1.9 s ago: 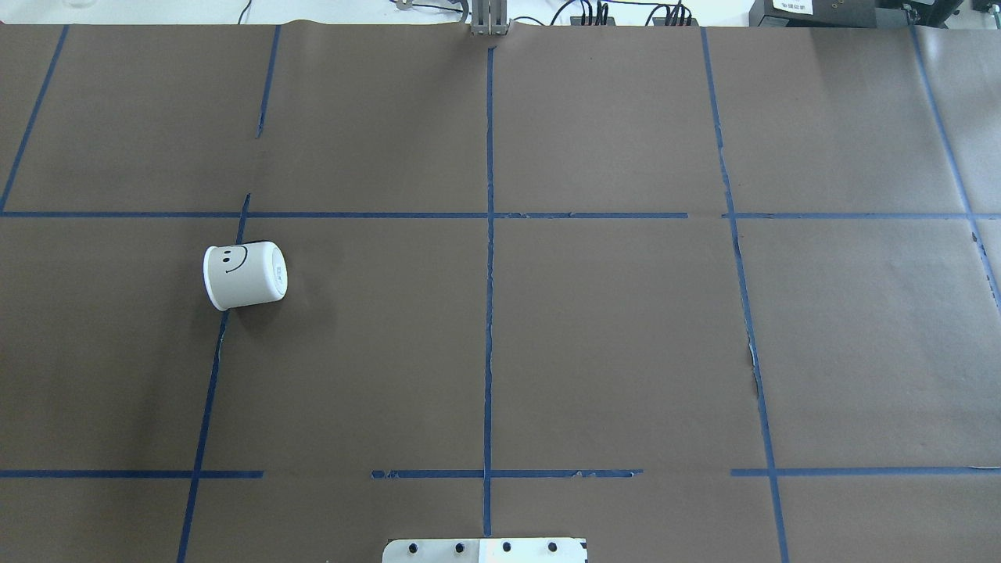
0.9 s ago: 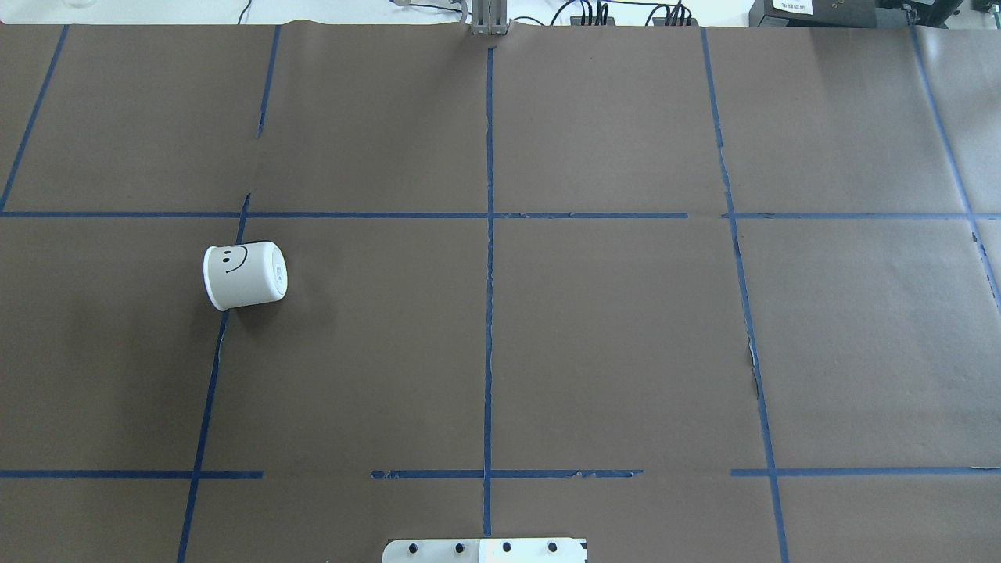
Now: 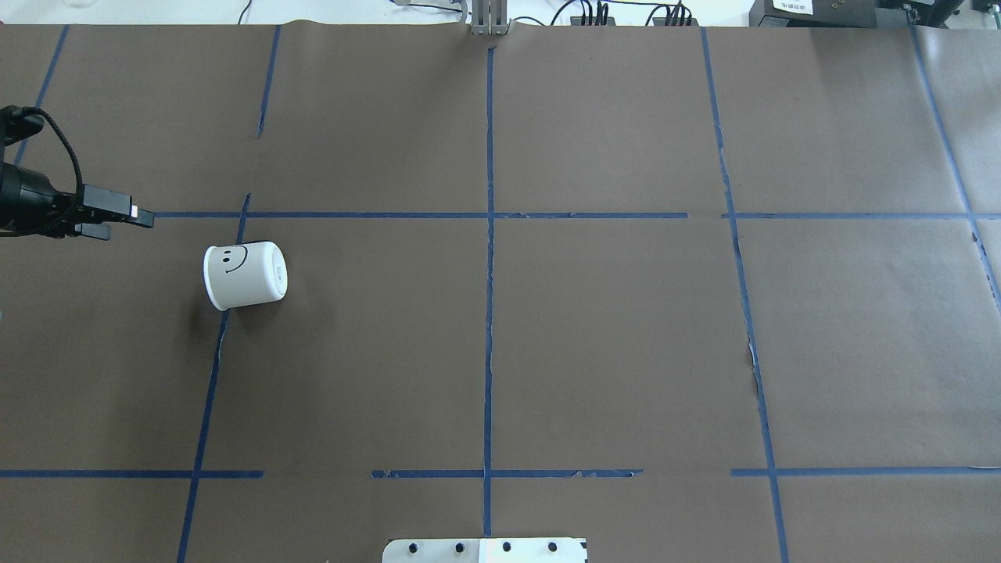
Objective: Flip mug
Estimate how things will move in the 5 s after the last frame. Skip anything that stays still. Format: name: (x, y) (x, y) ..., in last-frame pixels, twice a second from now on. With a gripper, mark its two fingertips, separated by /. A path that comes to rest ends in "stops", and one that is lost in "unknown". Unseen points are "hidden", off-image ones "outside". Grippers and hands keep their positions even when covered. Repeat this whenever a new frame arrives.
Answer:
white mug: (246, 275) (246, 275) (246, 275) (246, 275) (246, 275) (246, 275) (251, 276) (267, 265) (303, 227) (339, 189) (378, 161)
black robot gripper: (153, 221)/(111, 233) (145, 223)/(112, 245) (138, 221)/(120, 248) (156, 229)/(143, 255) (197, 244)/(188, 272) (235, 253)/(224, 279) (250, 255)/(240, 273) (266, 249)/(258, 259) (309, 210)/(299, 218) (352, 171)/(341, 178) (399, 146)/(387, 152)

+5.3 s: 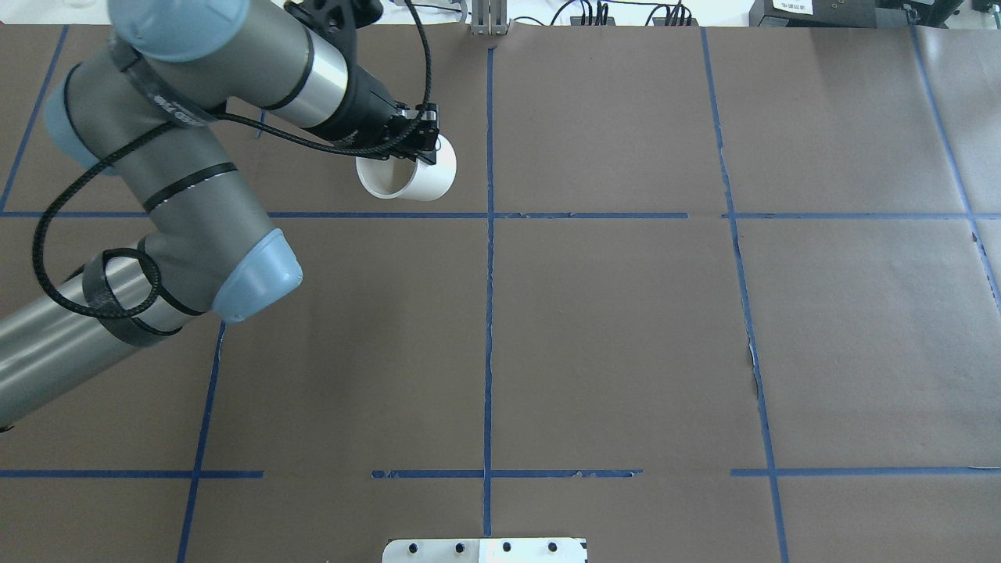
white mug: (407, 166) (431, 193) (452, 205) hidden hidden hidden hidden hidden (496, 310) stops
black robot gripper: (435, 159)/(422, 164) (464, 198)/(453, 198) (489, 215)/(478, 215) (509, 246)/(500, 244) (522, 281)/(513, 280) (527, 301)/(517, 299) (532, 313)/(513, 309) (537, 311)/(500, 303) (517, 265)/(479, 254) (438, 206)/(400, 190) (254, 178)/(214, 162)

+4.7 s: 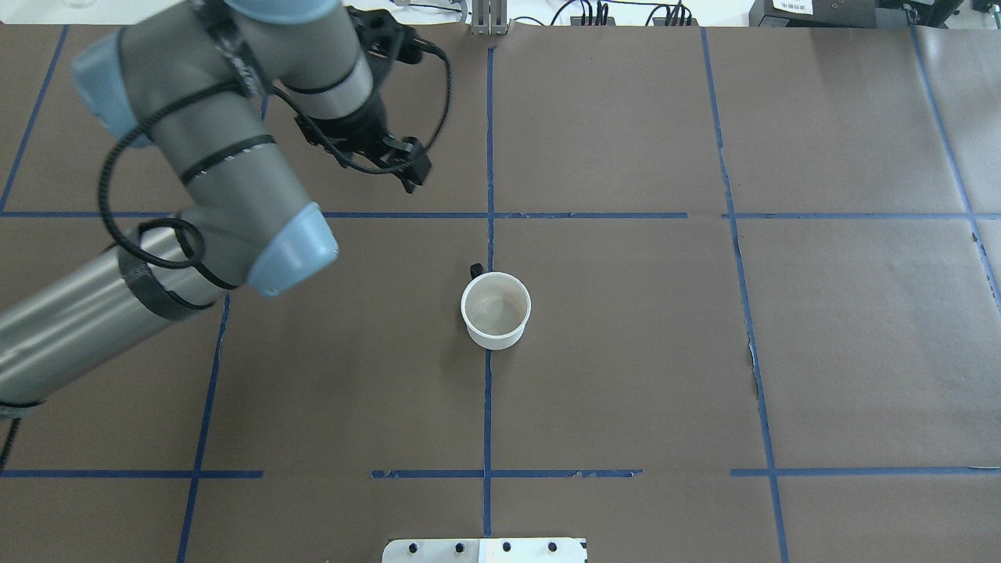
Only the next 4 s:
black robot gripper: (410, 191)/(372, 172) (103, 166)/(61, 152) outside outside outside outside outside outside outside

